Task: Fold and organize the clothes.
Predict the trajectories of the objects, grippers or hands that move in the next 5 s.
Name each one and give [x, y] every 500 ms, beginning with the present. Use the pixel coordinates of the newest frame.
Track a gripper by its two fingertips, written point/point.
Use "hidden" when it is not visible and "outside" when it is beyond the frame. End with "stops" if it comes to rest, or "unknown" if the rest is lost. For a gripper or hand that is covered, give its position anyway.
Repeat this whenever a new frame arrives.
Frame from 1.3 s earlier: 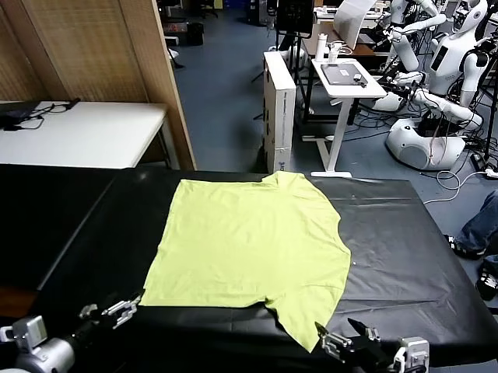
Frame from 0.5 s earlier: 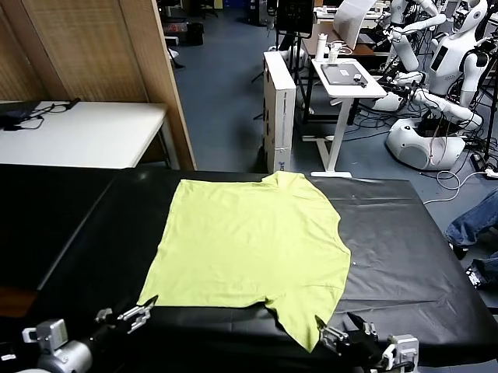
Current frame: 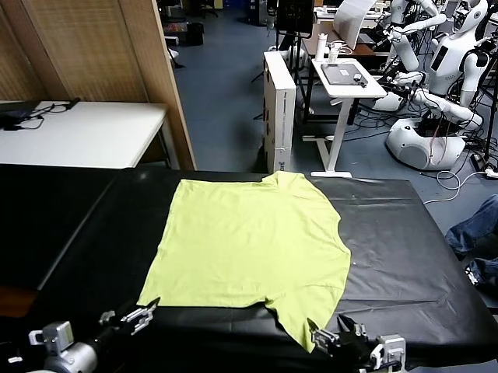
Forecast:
lime green T-shirt: [255, 249] [256, 253] [257, 256] [258, 259] [255, 250] [254, 241] [254, 237] stops
robot's left gripper: [134, 300]/[163, 296] [145, 299]/[153, 298] [147, 299]/[150, 298] [134, 302]/[137, 301] [144, 273]/[147, 273] [150, 250]/[153, 249] [153, 242]/[156, 241] [157, 236]/[159, 235] [162, 227]/[164, 227] [148, 234]/[172, 230] [154, 255]/[180, 250]
robot's right gripper: [336, 312]/[304, 315] [332, 313]/[308, 315] [329, 314]/[326, 314] [334, 329]/[331, 329] [331, 283]/[328, 283] [329, 247]/[326, 247] [327, 236]/[324, 237] [328, 236]/[326, 236] [325, 239]/[323, 239] [348, 242]/[320, 249] [366, 258]/[337, 265]

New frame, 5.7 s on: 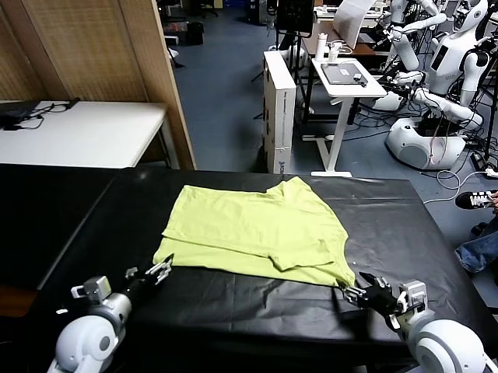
lime green T-shirt: [254, 235] [253, 235] [243, 241] [227, 254] [218, 262] stops
robot's left gripper: [151, 258]/[177, 253] [162, 257]/[164, 256] [141, 269]/[143, 269] [112, 294]/[115, 293] [104, 298]/[115, 296] [82, 291]/[116, 284] [110, 235]/[139, 231] [129, 209]/[154, 206] [129, 207]/[154, 204] [137, 208]/[161, 204] [149, 209]/[153, 209]
robot's right gripper: [358, 271]/[336, 277] [346, 274]/[343, 274] [341, 283]/[339, 284] [326, 291]/[324, 292] [328, 292]/[308, 301] [335, 258]/[307, 271] [327, 208]/[301, 216] [304, 199]/[281, 207] [297, 200]/[274, 206] [292, 200]/[271, 206] [281, 202]/[279, 203]

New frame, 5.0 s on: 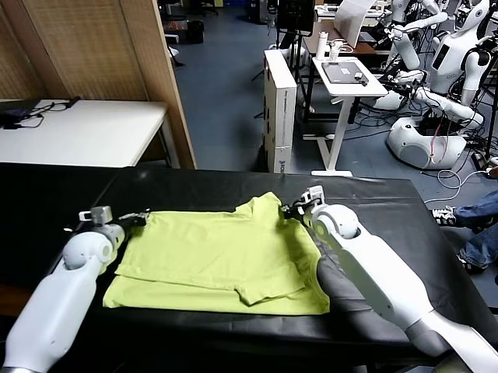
lime green T-shirt: [218, 262] [218, 266] [218, 271] [218, 275] stops
robot's left gripper: [149, 209]/[153, 209] [142, 207]/[144, 207] [135, 212]/[137, 212] [132, 240]/[135, 241] [126, 259]/[129, 259] [114, 261]/[131, 261] [104, 247]/[134, 244] [123, 242]/[150, 239] [130, 246]/[149, 244] [137, 246]/[139, 246] [130, 240]/[141, 239]
robot's right gripper: [281, 202]/[279, 203] [286, 197]/[284, 198] [299, 210]/[297, 211] [305, 248]/[302, 249] [300, 274]/[298, 276] [301, 272]/[288, 282] [322, 237]/[296, 248] [320, 230]/[295, 237] [318, 234]/[294, 240] [312, 237]/[310, 237] [314, 230]/[300, 233]

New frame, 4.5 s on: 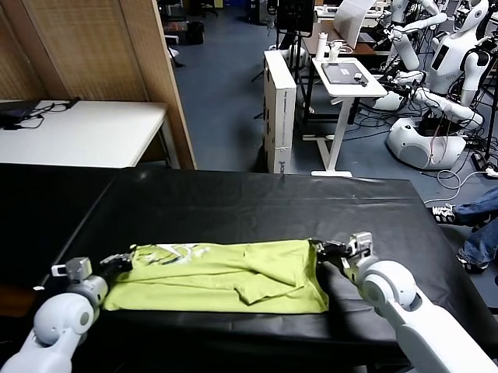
lime green T-shirt: [217, 277] [217, 277] [218, 277] [218, 277] [218, 277] [207, 276] [196, 276] [189, 276] [200, 275] [212, 274] [219, 274]
robot's left gripper: [137, 246]/[139, 246] [130, 240]/[141, 239] [107, 258]/[133, 252] [111, 268]/[134, 262] [120, 272]/[143, 266] [124, 273]/[146, 266] [136, 268]/[139, 267] [95, 262]/[99, 262] [137, 254]/[141, 254] [207, 252]/[210, 252] [235, 252]/[238, 252]
robot's right gripper: [312, 237]/[310, 237] [314, 230]/[300, 233] [333, 223]/[307, 231] [340, 222]/[314, 230] [340, 223]/[313, 231] [337, 224]/[310, 232] [333, 223]/[307, 231] [338, 223]/[311, 230] [351, 222]/[323, 229] [368, 244]/[337, 250] [370, 251]/[339, 256]

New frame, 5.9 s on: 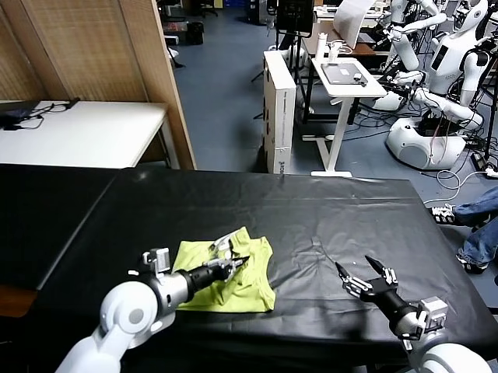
robot's left gripper: [249, 256]/[252, 256] [249, 258]/[259, 259] [232, 253]/[255, 251] [190, 251]/[214, 247] [155, 243]/[183, 240] [156, 251]/[184, 249] [162, 258]/[191, 257] [161, 260]/[190, 259] [162, 262]/[191, 260] [165, 262]/[192, 259] [166, 265]/[192, 260]
robot's right gripper: [366, 253]/[335, 259] [356, 254]/[326, 262] [317, 257]/[290, 274] [290, 253]/[266, 274] [276, 237]/[253, 255] [291, 233]/[265, 246] [292, 223]/[267, 238] [265, 234]/[244, 255] [283, 224]/[260, 242] [296, 217]/[270, 233] [307, 218]/[280, 234]

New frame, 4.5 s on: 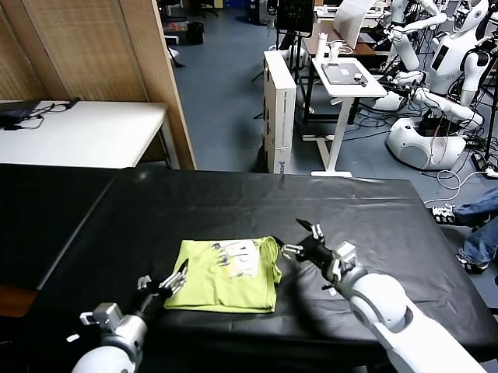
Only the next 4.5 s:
lime green T-shirt: [223, 276] [223, 276] [223, 276] [223, 276] [188, 271] [144, 264] [117, 258] [156, 254] [190, 269] [197, 274]
robot's left gripper: [165, 262]/[192, 259] [166, 265]/[192, 260] [165, 267]/[190, 260] [168, 269]/[192, 262] [184, 265]/[188, 263] [152, 259]/[155, 258] [74, 228]/[78, 227] [146, 228]/[150, 228] [219, 247]/[227, 246] [188, 244]/[216, 244]
robot's right gripper: [296, 217]/[270, 233] [307, 218]/[280, 234] [307, 221]/[280, 238] [306, 221]/[280, 238] [305, 222]/[278, 239] [309, 223]/[282, 238] [305, 229]/[278, 244] [302, 239]/[276, 254] [294, 245]/[268, 259] [265, 258]/[239, 269]

